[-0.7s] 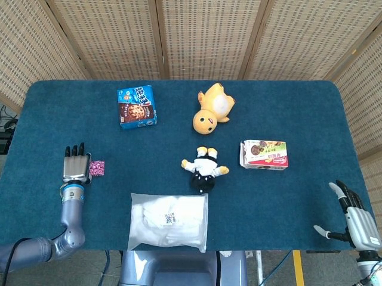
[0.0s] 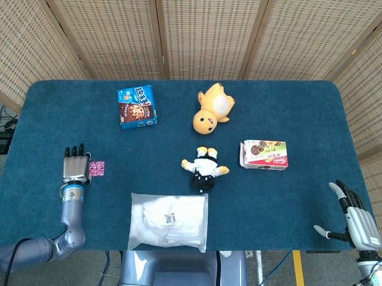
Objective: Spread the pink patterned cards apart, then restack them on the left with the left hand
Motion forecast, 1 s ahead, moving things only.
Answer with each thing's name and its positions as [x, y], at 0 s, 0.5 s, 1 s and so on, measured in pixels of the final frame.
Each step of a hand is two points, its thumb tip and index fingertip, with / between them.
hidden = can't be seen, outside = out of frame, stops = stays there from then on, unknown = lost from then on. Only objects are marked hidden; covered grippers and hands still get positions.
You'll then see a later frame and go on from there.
left robot hand: [90, 175]/[82, 144] [93, 176]/[84, 142] [89, 184]/[79, 145]

